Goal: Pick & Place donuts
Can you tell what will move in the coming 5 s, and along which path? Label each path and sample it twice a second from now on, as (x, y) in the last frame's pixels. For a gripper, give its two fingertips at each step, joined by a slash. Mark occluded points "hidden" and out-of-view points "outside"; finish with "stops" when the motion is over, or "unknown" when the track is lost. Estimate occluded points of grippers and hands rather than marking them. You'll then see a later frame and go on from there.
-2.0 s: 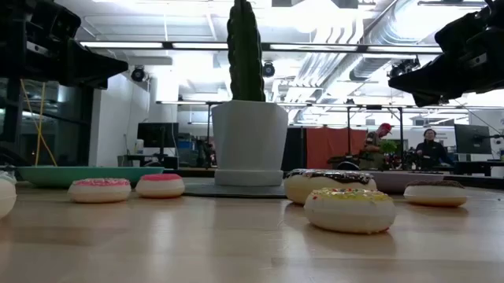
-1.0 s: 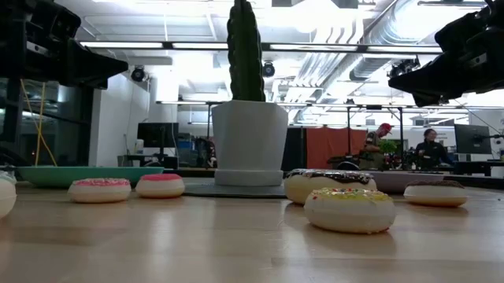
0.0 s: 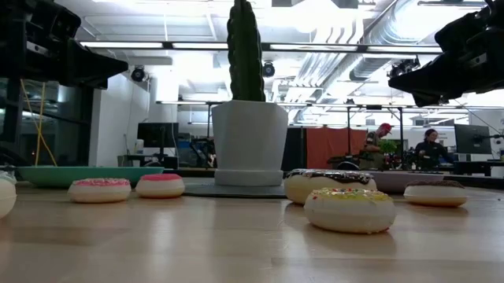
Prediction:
robot's left gripper: (125, 69)/(125, 69) (127, 67)/(127, 67) (117, 57)/(117, 57) (120, 73)/(120, 72) (119, 70)/(119, 70) (35, 50)/(35, 50) outside outside outside outside outside

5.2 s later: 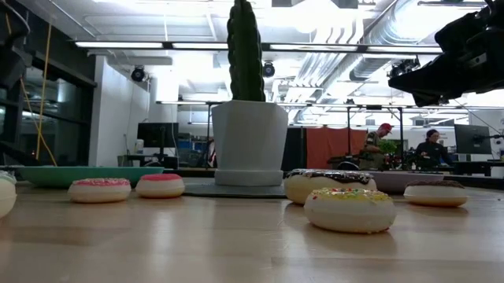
purple frosted donut: hidden hidden hidden hidden hidden hidden hidden (62, 118) (108, 123) (110, 136) (99, 151)
robot's left gripper: outside outside outside outside outside outside outside (66, 119)/(50, 118) (110, 124)/(102, 126) (120, 133)/(123, 135) (103, 154)/(111, 156)

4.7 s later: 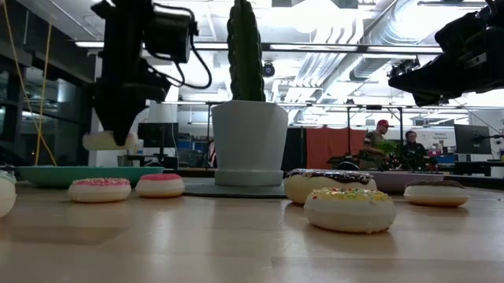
purple frosted donut: (110, 141) (95, 156) (92, 163) (93, 166) (94, 168) stops
robot's left gripper: (114, 142)/(120, 144) (100, 159)/(108, 161) (96, 164)/(106, 166) (97, 163)/(109, 166) (100, 164)/(112, 167) (96, 163)/(115, 168) (109, 157)/(127, 160) (122, 144)/(137, 143) (110, 127)/(110, 116) (87, 98)/(57, 65) outside

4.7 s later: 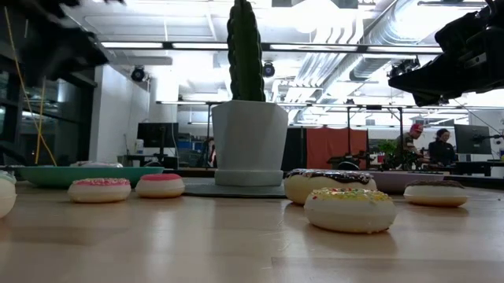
robot's left gripper: (27, 76)/outside outside outside outside outside outside outside outside outside outside outside

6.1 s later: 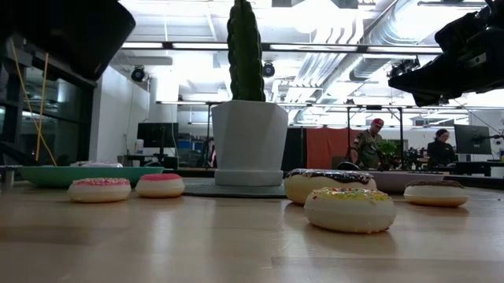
pale mint frosted donut: hidden (18, 121) (74, 68) (111, 82) (89, 110) (69, 137) (62, 163) (59, 167) stops
robot's left gripper: outside outside (92, 84)/(96, 79) (133, 73)/(139, 72) (102, 105)/(104, 105) (76, 147)/(79, 150) (67, 169)/(67, 173) (61, 175)/(59, 179) (63, 176)/(60, 179) (61, 169)/(58, 171) (64, 168)/(58, 172)

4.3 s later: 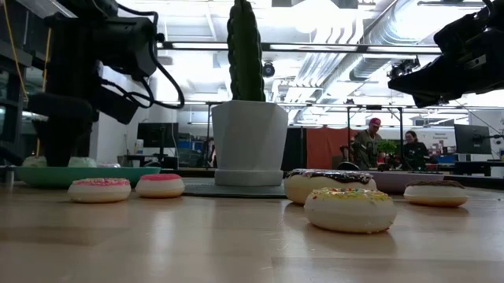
robot's left gripper: (62, 173)/(59, 176) (63, 168)/(58, 172) (66, 165)/(60, 170) (76, 147)/(72, 149) (105, 111)/(104, 103) (122, 72)/(111, 49) (152, 61)/(135, 25) (263, 63)/(244, 24) (302, 110)/(270, 98) (331, 133)/(300, 135) (337, 159)/(305, 168)

